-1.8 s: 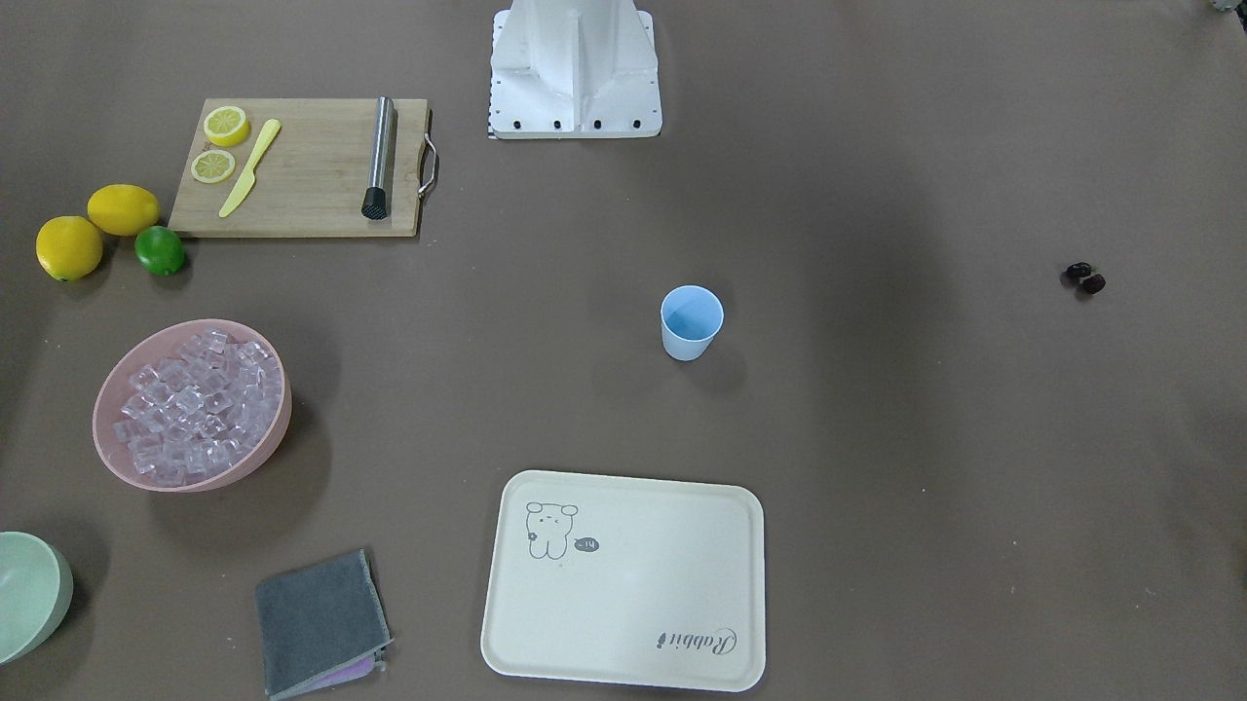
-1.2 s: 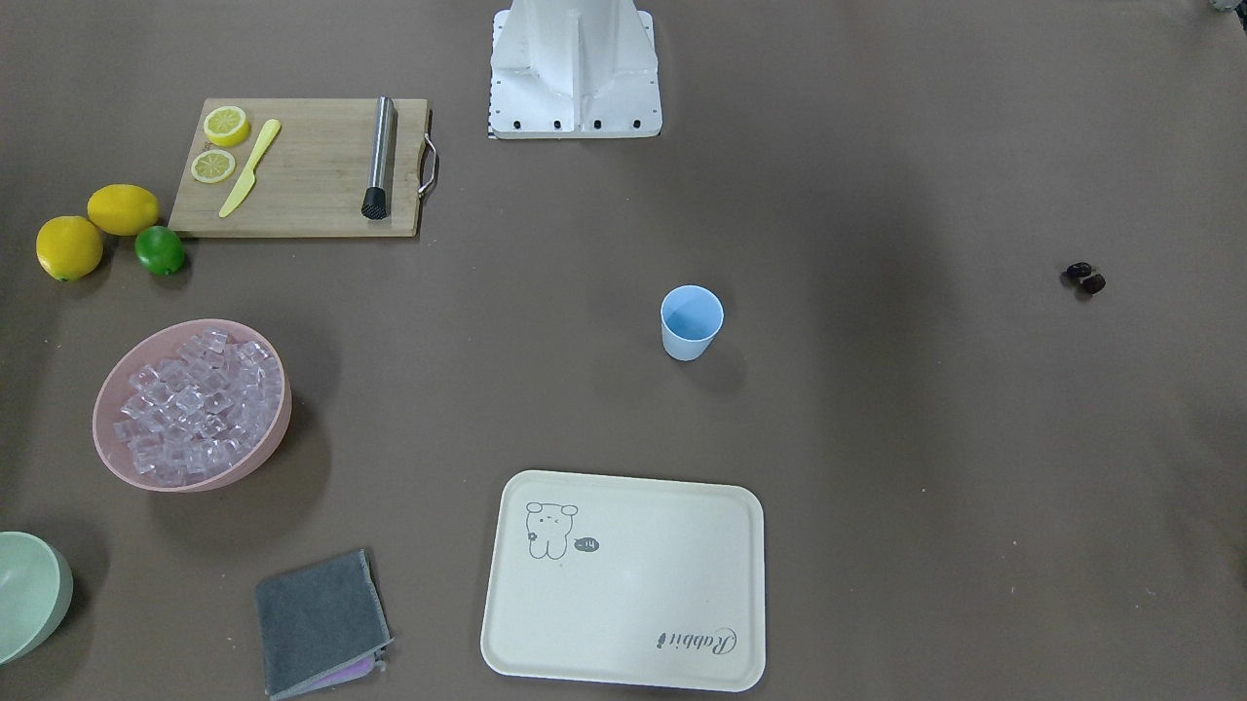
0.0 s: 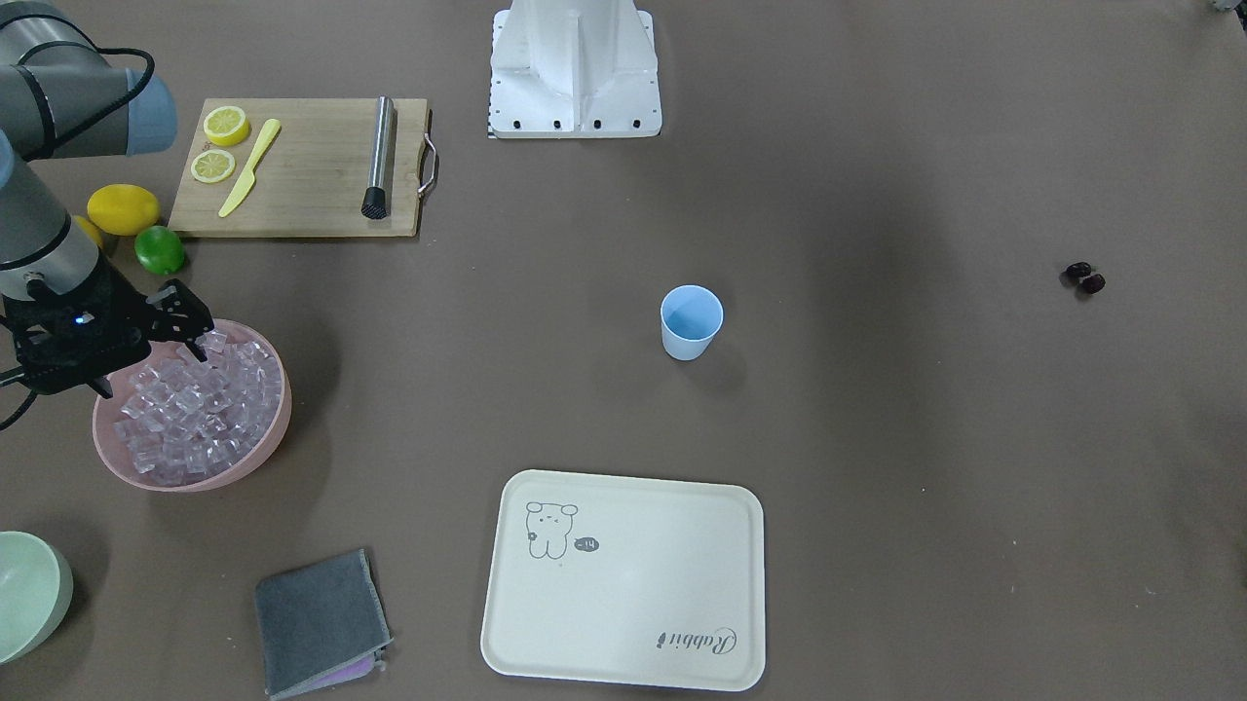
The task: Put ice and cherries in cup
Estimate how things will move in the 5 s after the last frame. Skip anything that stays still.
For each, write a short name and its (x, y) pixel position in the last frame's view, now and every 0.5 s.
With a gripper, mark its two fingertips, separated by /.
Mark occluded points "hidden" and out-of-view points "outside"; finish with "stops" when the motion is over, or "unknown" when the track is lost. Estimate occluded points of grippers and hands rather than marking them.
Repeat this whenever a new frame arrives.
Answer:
clear ice cube: (189, 401) (189, 401) (189, 401) (189, 401) (189, 401) hidden hidden hidden hidden (339, 386) (519, 338)
robot's right gripper: (200, 359)/(113, 392) (233, 352)/(159, 384) (215, 366)/(183, 380) (213, 367)/(174, 383) (210, 382)/(167, 398) (209, 395)/(165, 412) (209, 399)/(169, 414) (203, 402)/(178, 412) (210, 407)/(184, 417) (298, 389)/(269, 397) (536, 311)/(511, 315)

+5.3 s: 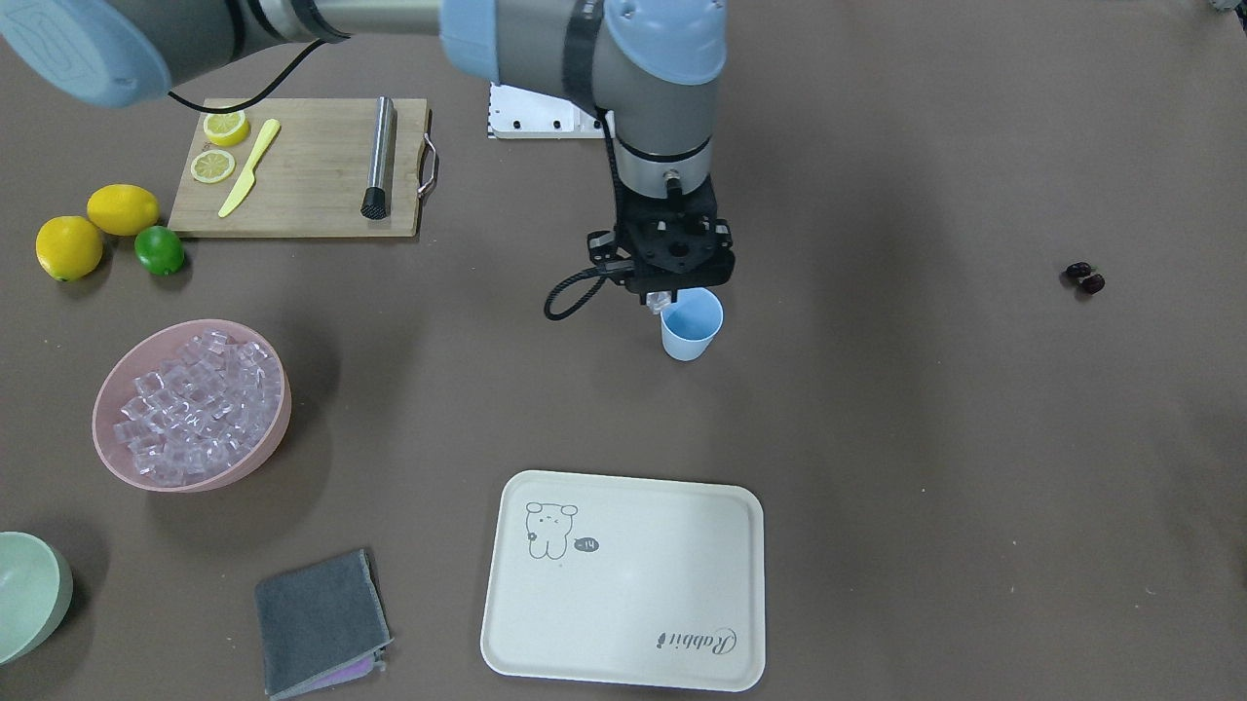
clear ice cube: (659, 302) (687, 303) hidden hidden hidden hidden hidden hidden hidden hidden hidden
robot's right gripper: (669, 298)/(645, 301) (710, 298)/(687, 301) (711, 287)/(681, 291) (637, 309)/(567, 321) (377, 348)/(303, 370) (261, 372)/(189, 394) (213, 375)/(144, 392) (217, 370)/(154, 387) (209, 368)/(161, 381) (213, 372)/(172, 384) (228, 378)/(180, 390)

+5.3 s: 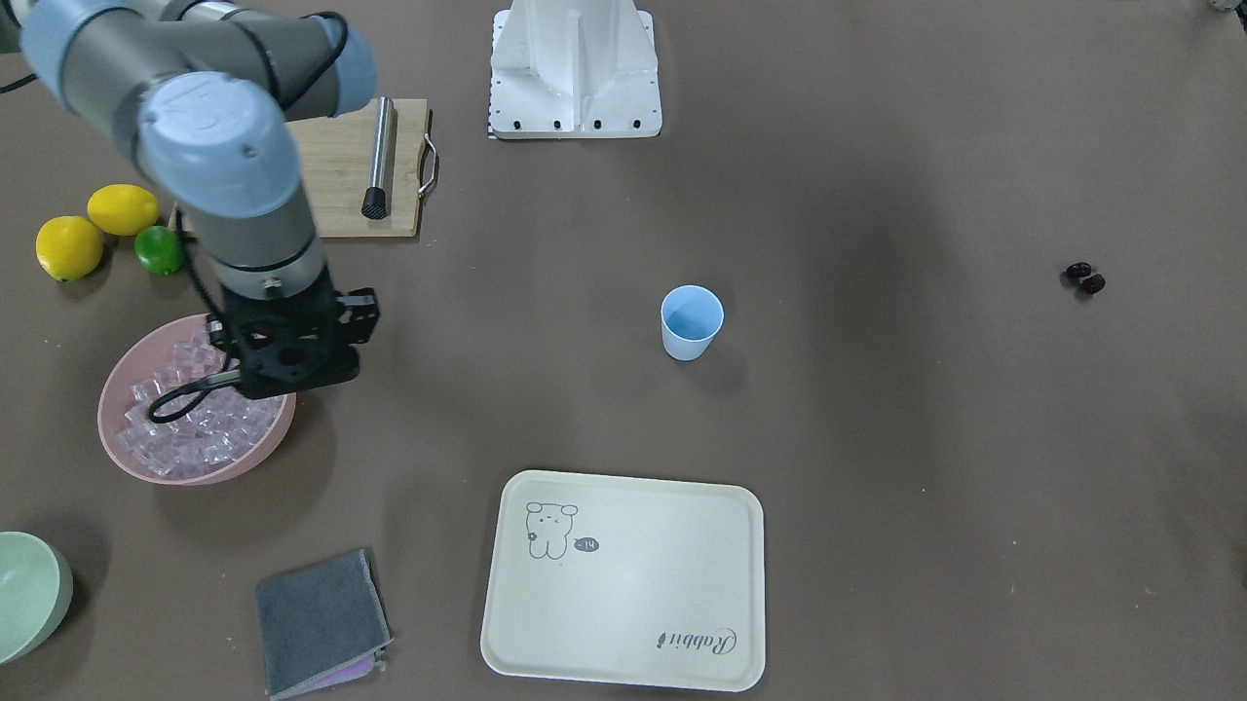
clear ice cube: hidden (622, 312) (677, 302) (688, 308) (688, 317) stops
dark cherries: (1083, 278) (1083, 278) (1083, 278) (1083, 278) (1083, 278) (1083, 278) (1083, 278) (1083, 278) (1081, 278) (1075, 277) (1047, 286)
robot's left gripper: outside outside outside outside outside outside outside/(1203, 253) (1167, 288)/(1113, 288) (1132, 299)/(1082, 298) (1099, 294)/(1065, 292) (1083, 291)/(1070, 290)
robot's right gripper: (334, 361)/(288, 370) (629, 311)/(591, 313) (699, 299)/(663, 303) (711, 298)/(676, 303) (720, 295)/(660, 307) (650, 280)/(576, 297) (324, 292)/(243, 321) outside outside stops

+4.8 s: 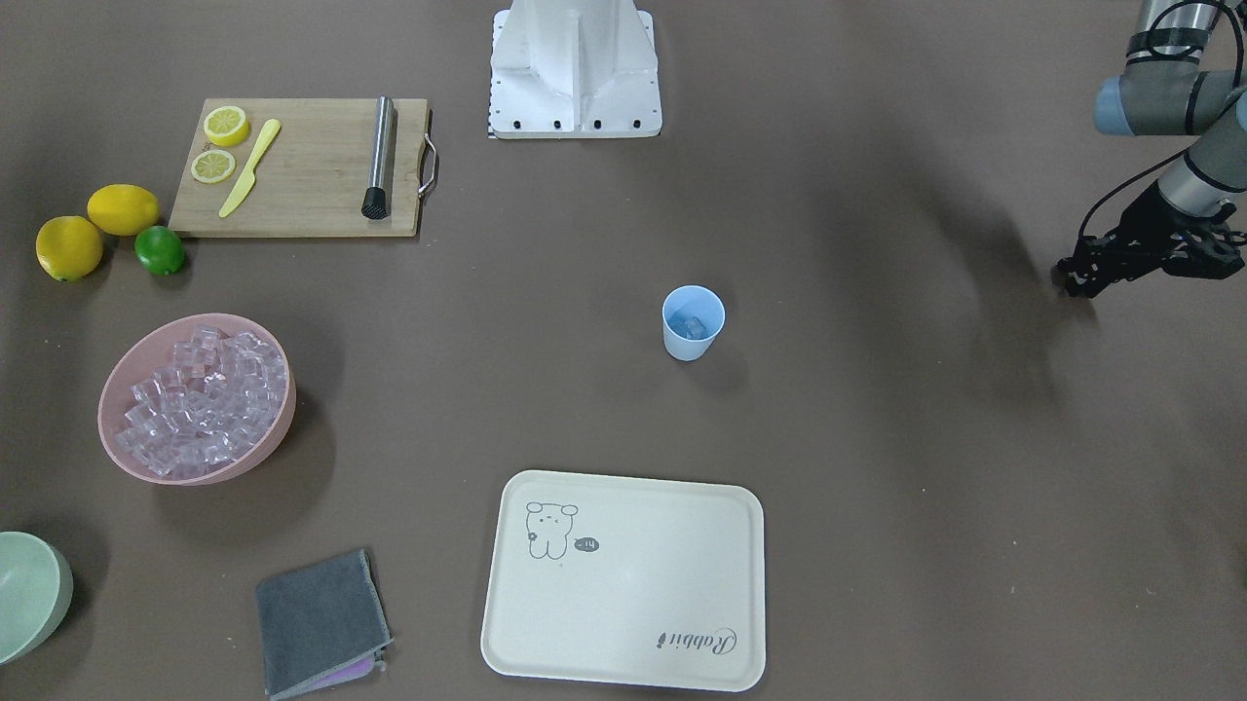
dark cherries: (1072, 276) (1022, 295) (973, 314) (922, 333) (804, 322) (699, 312) (695, 319) (692, 327) stops
robot's left gripper: (1088, 293)/(1069, 292) (1076, 289)/(1063, 288) (1043, 331)/(1029, 330) (950, 353)/(933, 357) (739, 319)/(722, 324) (719, 318)/(703, 324) (715, 315)/(696, 321) (746, 302)/(688, 321) (878, 307)/(808, 324) (1191, 343)/(1110, 348) outside

